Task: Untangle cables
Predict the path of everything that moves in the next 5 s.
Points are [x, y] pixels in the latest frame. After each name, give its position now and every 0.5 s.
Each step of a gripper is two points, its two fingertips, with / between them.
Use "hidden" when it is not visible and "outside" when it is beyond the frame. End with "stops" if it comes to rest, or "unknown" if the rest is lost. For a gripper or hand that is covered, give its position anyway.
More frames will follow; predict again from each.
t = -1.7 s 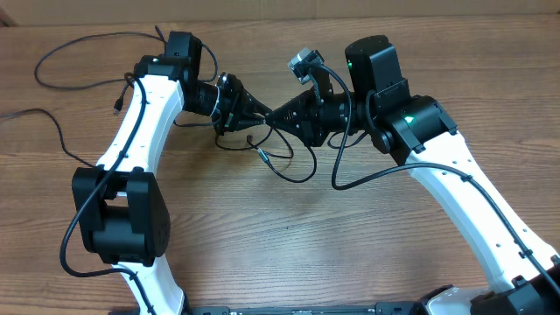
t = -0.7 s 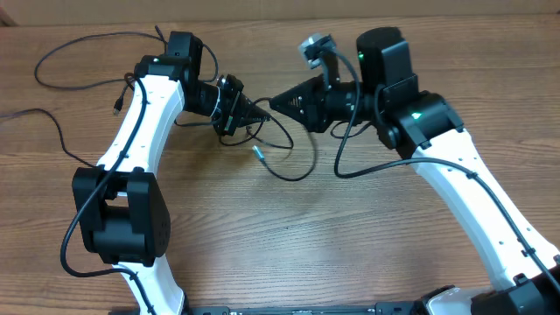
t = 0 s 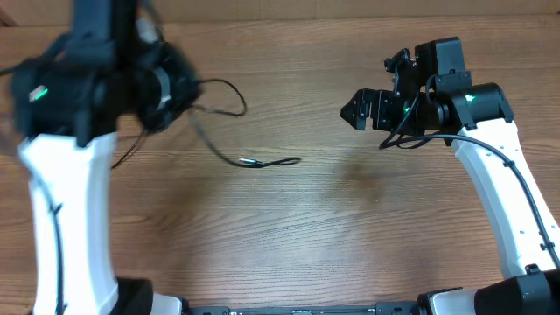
black cable with silver plug: [215, 133] [130, 163] [46, 192] [71, 219] [93, 242] [96, 245] [95, 245] [87, 236] [80, 228] [75, 223] [74, 223]
robot's left gripper: [198, 92]/[199, 92] [36, 134]/[36, 134] outside outside [33, 216]/[35, 210] [33, 244]/[52, 201] [40, 280]/[51, 236] [59, 254]/[59, 253] [39, 215]/[39, 215] [43, 222]/[35, 181] [64, 174]/[77, 132]
robot's right gripper: [345, 115]/[384, 119] [356, 117]/[399, 122] stops

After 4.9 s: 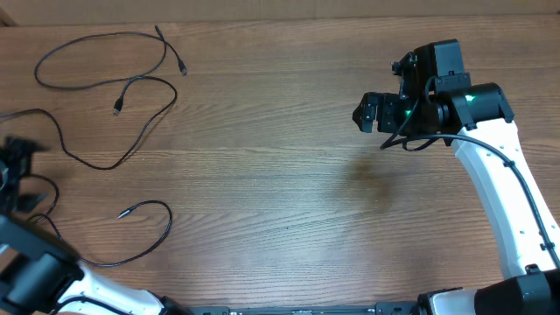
robot's left gripper: [49, 191]/[53, 147] [115, 167]/[147, 135] [112, 185]/[148, 152] [147, 221]/[175, 194] [155, 228]/[184, 206] [160, 227]/[179, 215] [161, 225]/[176, 215] [170, 219]/[170, 219] [167, 202]/[167, 202] [160, 183]/[160, 183] [151, 175]/[157, 169]

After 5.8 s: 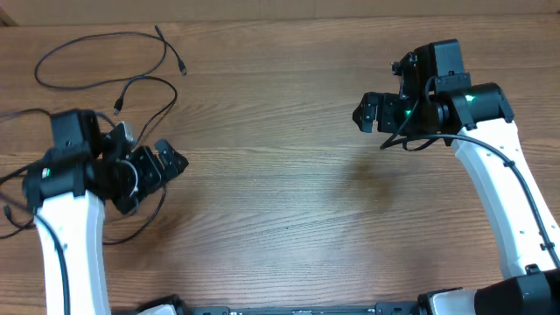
robot's left gripper: [152, 190]/[186, 163] [157, 242]/[196, 217] [157, 240]/[196, 216] [155, 230]/[204, 226] [151, 225]/[203, 233] [161, 192]/[211, 202] [159, 178]/[210, 190] [155, 175]/[204, 180] [156, 185]/[202, 184] stops

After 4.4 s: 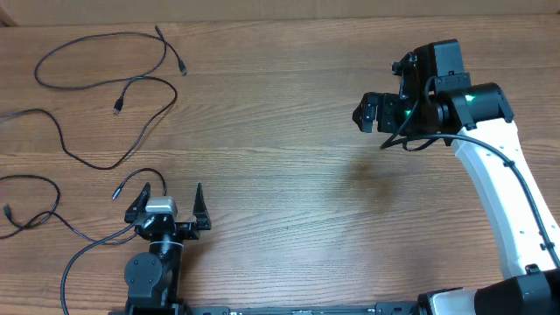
robot's right gripper: [356, 117]/[399, 122] [356, 117]/[399, 122] [356, 117]/[399, 122] [357, 117]/[400, 121] [365, 115]/[409, 118] [389, 109]/[438, 112] [415, 143]/[465, 146] [410, 173]/[458, 174] [407, 176]/[451, 177] [409, 173]/[453, 174] [406, 176]/[455, 174]

